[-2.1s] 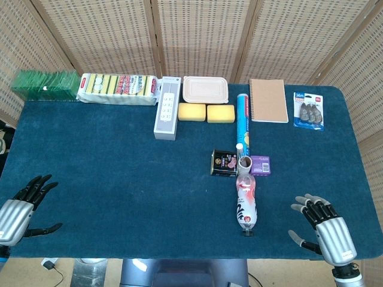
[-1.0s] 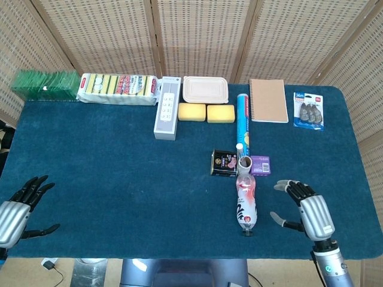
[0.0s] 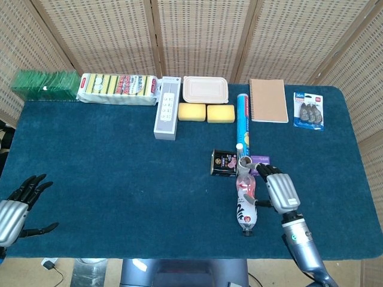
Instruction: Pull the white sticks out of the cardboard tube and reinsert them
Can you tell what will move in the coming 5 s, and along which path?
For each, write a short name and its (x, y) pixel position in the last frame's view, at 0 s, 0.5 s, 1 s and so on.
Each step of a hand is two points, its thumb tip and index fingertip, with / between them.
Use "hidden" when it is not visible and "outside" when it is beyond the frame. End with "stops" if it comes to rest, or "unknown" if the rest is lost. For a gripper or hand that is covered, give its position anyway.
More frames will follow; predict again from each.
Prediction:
right robot hand: (245, 195)/(247, 166) (238, 188)/(241, 159) (244, 181)/(247, 152) (241, 177)/(244, 149) (240, 174)/(244, 145) (238, 173)/(242, 147) (232, 173)/(238, 151) (232, 169)/(237, 153) (234, 168)/(239, 156) (233, 167)/(238, 158) (232, 165)/(236, 158)

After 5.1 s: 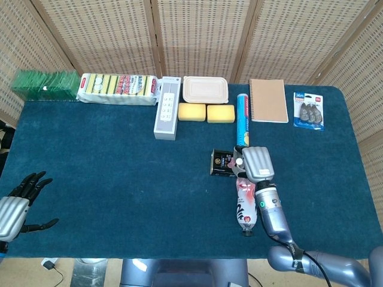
clear stick with white cap: (241, 165) (242, 169) (241, 169) (238, 169) (236, 168) (235, 167) (234, 166) (234, 169) (236, 177) (241, 174) (251, 173)
right robot hand: (232, 164)/(235, 158) (233, 164)/(236, 160) (230, 164)/(234, 162) (227, 163)/(231, 161) (224, 161)/(228, 160) (221, 158)/(226, 156) (218, 155)/(224, 154) (218, 155)/(225, 156) (221, 159)/(229, 164) (226, 156)/(234, 161) (236, 155)/(243, 160)

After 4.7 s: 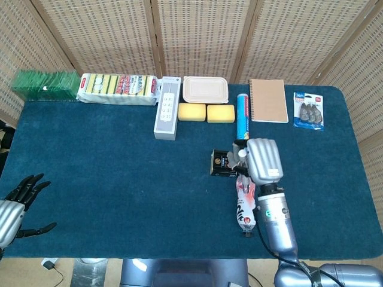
clear stick with white cap: (244, 171) (256, 174) (270, 172) (265, 175) (261, 176) (253, 180) (244, 178) (238, 174) (239, 177) (230, 170) (226, 165)
left robot hand: (56, 224)/(50, 182) (56, 224)/(51, 183) (54, 222)/(47, 181) (55, 224)/(49, 182) (56, 225)/(51, 183) (59, 222)/(54, 181) (70, 223)/(68, 184) (85, 233)/(90, 195) (81, 230)/(84, 191) (78, 228)/(80, 189) (77, 227)/(79, 188)
right robot hand: (229, 153)/(237, 158) (241, 157)/(248, 161) (254, 153)/(262, 159) (248, 158)/(254, 162) (243, 159)/(249, 163) (235, 162)/(242, 167) (225, 161)/(233, 167) (218, 156)/(227, 163) (221, 159)/(230, 166) (214, 151)/(224, 160) (209, 148)/(219, 156)

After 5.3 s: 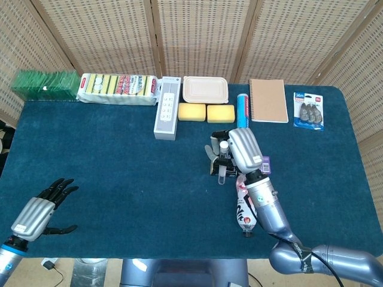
clear stick with white cap: (223, 163) (223, 155) (226, 148) (236, 139) (245, 138) (248, 139) (255, 138) (258, 142) (257, 145) (255, 146) (254, 148)
left robot hand: (77, 226)/(78, 187) (79, 226)/(81, 188) (81, 226)/(82, 187) (82, 225)/(84, 187) (83, 224)/(84, 187) (84, 224)/(85, 187) (87, 223)/(89, 186) stops
right robot hand: (206, 146)/(216, 154) (206, 139)/(218, 148) (211, 131)/(222, 140) (222, 121)/(233, 129) (232, 120)/(242, 127) (234, 121)/(245, 129) (243, 120)/(253, 127) (247, 124)/(257, 131) (247, 127)/(257, 134) (245, 127)/(254, 135) (241, 129)/(251, 137)

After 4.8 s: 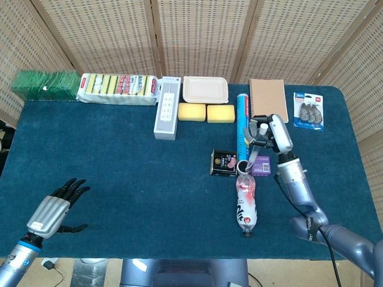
clear stick with white cap: (256, 147) (251, 149) (247, 149) (248, 146) (248, 143) (251, 142) (254, 145) (254, 146) (255, 148) (254, 151) (252, 154)
right robot hand: (244, 129)/(254, 136) (237, 130)/(248, 138) (233, 130)/(244, 138) (234, 127)/(245, 135) (234, 124)/(245, 132) (237, 123)/(248, 130) (239, 127)/(251, 132) (239, 130)/(251, 135) (240, 133)/(252, 138) (239, 137)/(251, 141) (239, 140)/(250, 144)

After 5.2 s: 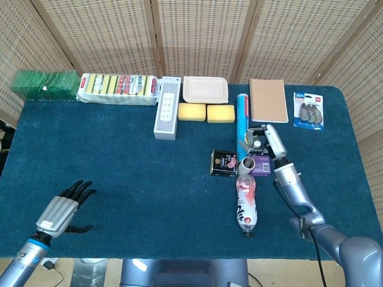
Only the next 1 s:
right robot hand: (240, 141)/(250, 145) (241, 143)/(250, 146) (241, 145)/(241, 136)

